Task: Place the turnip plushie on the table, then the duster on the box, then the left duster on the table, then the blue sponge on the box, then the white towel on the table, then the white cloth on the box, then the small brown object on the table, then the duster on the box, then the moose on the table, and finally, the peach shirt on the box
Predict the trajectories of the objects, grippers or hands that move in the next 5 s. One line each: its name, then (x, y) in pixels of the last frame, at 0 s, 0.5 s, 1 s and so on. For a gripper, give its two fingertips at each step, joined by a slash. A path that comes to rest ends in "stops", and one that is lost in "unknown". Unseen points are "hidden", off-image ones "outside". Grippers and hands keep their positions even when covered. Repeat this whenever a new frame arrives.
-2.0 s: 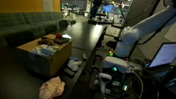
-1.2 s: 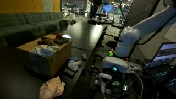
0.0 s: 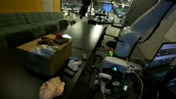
gripper: (84, 16)/(81, 19) (83, 16)/(80, 18) (73, 22)/(70, 25) (64, 25)/(61, 28) (62, 26)/(58, 29) (61, 29)/(58, 31) (61, 32)/(58, 34) (60, 34)/(57, 36) (60, 35)/(57, 37) (60, 35)/(57, 38) (59, 36)/(58, 37)

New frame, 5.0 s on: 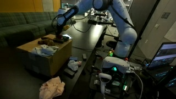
red turnip plushie with green leaves: (62, 37) (64, 35) (65, 32) (72, 33) (78, 37) (79, 43) (79, 47) (78, 50) (77, 52) stops
gripper: (59, 36)/(58, 37) (59, 34)/(58, 35) (62, 30)/(61, 30) (70, 30)/(70, 30) (76, 35)/(75, 36) (77, 42)/(76, 42) (77, 45)/(76, 46) (78, 45)/(76, 46) (78, 43)/(75, 45) (81, 43)/(77, 45) (85, 47)/(80, 49)

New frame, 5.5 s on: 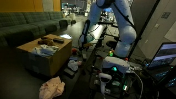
small dark duster: (84, 57) (84, 57) (84, 57) (84, 57) (84, 57) (84, 57) (84, 57) (84, 54) (83, 48) (81, 41) (76, 34)
gripper: (86, 51)/(81, 53) (87, 54)/(82, 55) (87, 55)/(83, 56) (87, 56)/(82, 57) (86, 57)/(82, 58) (86, 57)/(81, 58) (85, 57)/(82, 58) (85, 55)/(82, 56) (85, 49)/(82, 50) (83, 41)/(81, 42) (77, 34)/(75, 36)

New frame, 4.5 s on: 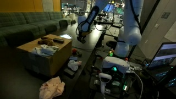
small dark duster: (81, 40) (76, 34) (69, 34) (66, 36) (65, 38) stops
gripper: (83, 40)/(80, 42) (77, 34)/(74, 35) (70, 33)/(67, 35) (66, 36)/(64, 38) (67, 38)/(65, 40) (67, 36)/(64, 39) (66, 34)/(63, 37) (63, 31)/(59, 35) (61, 35)/(57, 38) (61, 37)/(58, 41) (61, 39)/(59, 43)

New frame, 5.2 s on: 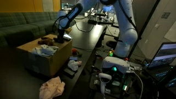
black rectangular duster: (59, 40) (58, 40) (57, 40) (57, 38) (61, 35) (70, 37) (77, 42) (82, 49) (81, 53) (80, 55) (80, 56)
gripper: (62, 39)/(59, 42) (62, 41)/(60, 44) (61, 41)/(60, 43) (61, 40)/(60, 41) (64, 37)/(63, 38) (74, 37)/(73, 38) (83, 42)/(82, 44) (85, 49)/(85, 50) (85, 52)/(85, 53) (84, 54)/(84, 55) (83, 54)/(83, 55)

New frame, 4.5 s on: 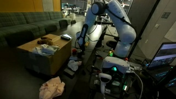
gripper: (84, 54)/(84, 55) (83, 54)/(83, 55) (84, 53)/(83, 55) (83, 50)/(81, 53) (80, 48)/(78, 52) (77, 52)/(75, 56) (75, 56)/(74, 59) stops

